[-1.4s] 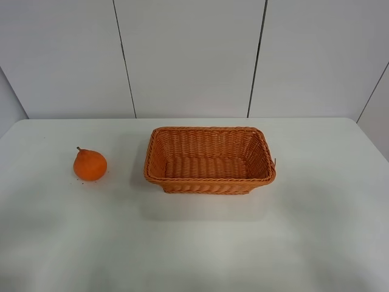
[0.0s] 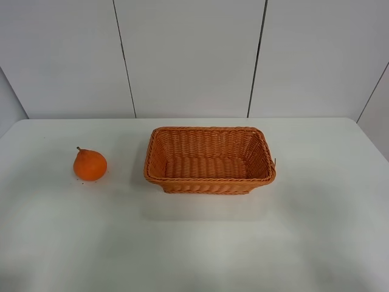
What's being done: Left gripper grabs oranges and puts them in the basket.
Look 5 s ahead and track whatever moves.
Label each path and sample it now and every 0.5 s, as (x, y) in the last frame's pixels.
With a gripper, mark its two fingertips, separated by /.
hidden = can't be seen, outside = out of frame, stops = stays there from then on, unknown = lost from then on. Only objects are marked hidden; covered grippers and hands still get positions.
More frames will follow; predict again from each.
orange with a stem: (90, 165) (90, 165) (90, 165) (91, 166) (93, 168) (94, 170) (90, 155) (86, 130) (157, 120) (194, 139) (198, 152)
black robot gripper: outside outside (91, 155)/(55, 153) (94, 159)/(59, 157) (98, 165)/(77, 161) (95, 169)/(88, 163) (88, 153)/(84, 146) (86, 128)/(79, 121) (157, 117)/(151, 110) (194, 136)/(189, 129) (199, 150)/(194, 143)

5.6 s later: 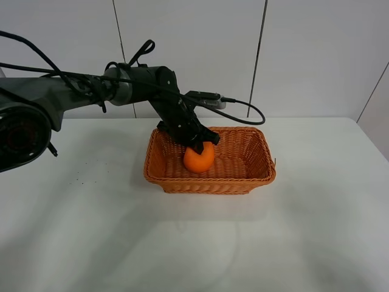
black robot gripper: (200, 153)/(194, 147) (208, 160)/(182, 151) (212, 147)/(185, 141) (206, 126)/(179, 119) (162, 109)/(135, 103) (98, 86)/(69, 85) outside outside outside outside outside

